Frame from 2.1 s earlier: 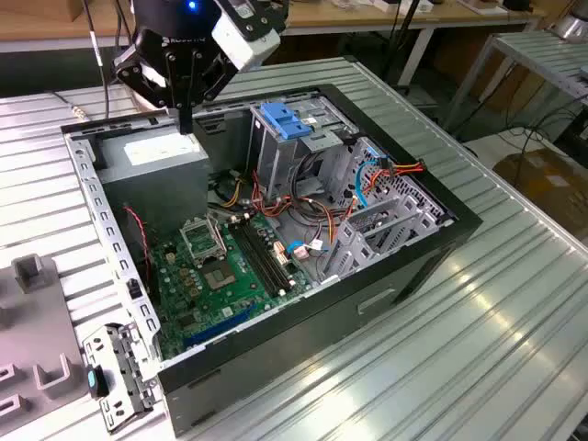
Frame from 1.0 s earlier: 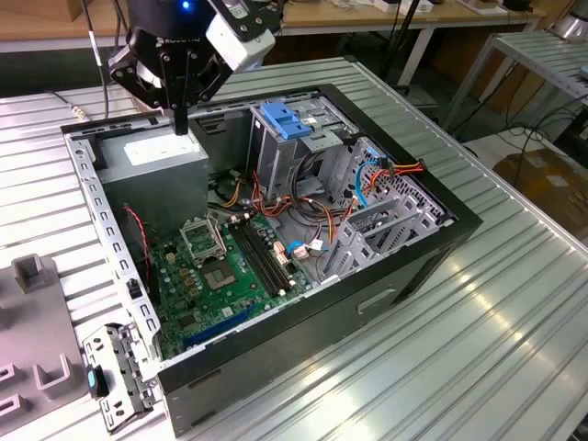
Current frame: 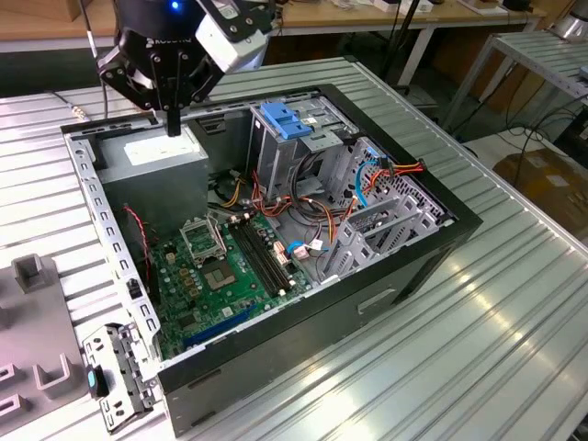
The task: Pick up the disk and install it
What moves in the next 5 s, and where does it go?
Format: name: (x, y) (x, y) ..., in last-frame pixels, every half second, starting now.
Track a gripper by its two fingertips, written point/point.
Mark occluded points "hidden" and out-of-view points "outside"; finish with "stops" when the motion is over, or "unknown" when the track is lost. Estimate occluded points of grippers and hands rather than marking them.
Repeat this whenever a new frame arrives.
gripper: (175, 132)/(174, 133) (170, 133)/(169, 134) (166, 134)/(166, 134) (163, 135)/(163, 135) (160, 136)/(160, 136) (159, 136)/(158, 136) (156, 137)/(155, 137) (153, 137)/(153, 137) (151, 138)/(151, 138) (148, 138)/(147, 139) (145, 139)/(144, 139)

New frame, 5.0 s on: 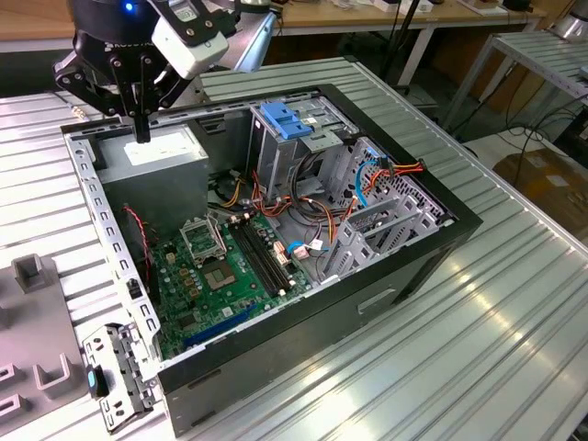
gripper: (145, 139)/(144, 139) (139, 140)/(139, 140) (134, 141)/(134, 141) (132, 142)/(131, 142) (127, 143)/(126, 143) (119, 145)/(119, 145) (111, 145)/(110, 145) (100, 146)/(99, 146) (85, 147)/(84, 147) (71, 148)/(70, 148) (55, 150)/(54, 150)

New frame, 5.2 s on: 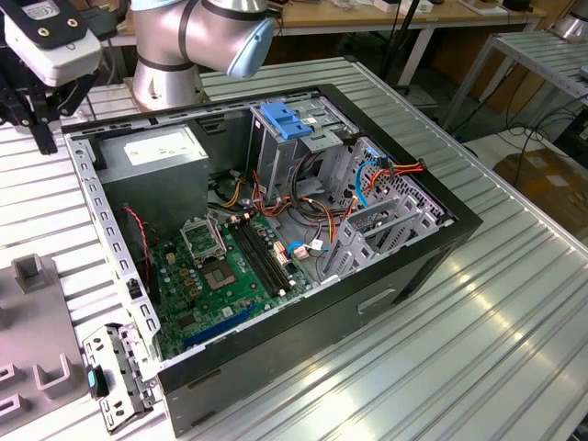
gripper: (52, 150)/(51, 150) (36, 152)/(36, 152) (25, 153)/(24, 153) (11, 154)/(11, 155) outside outside outside outside outside outside outside

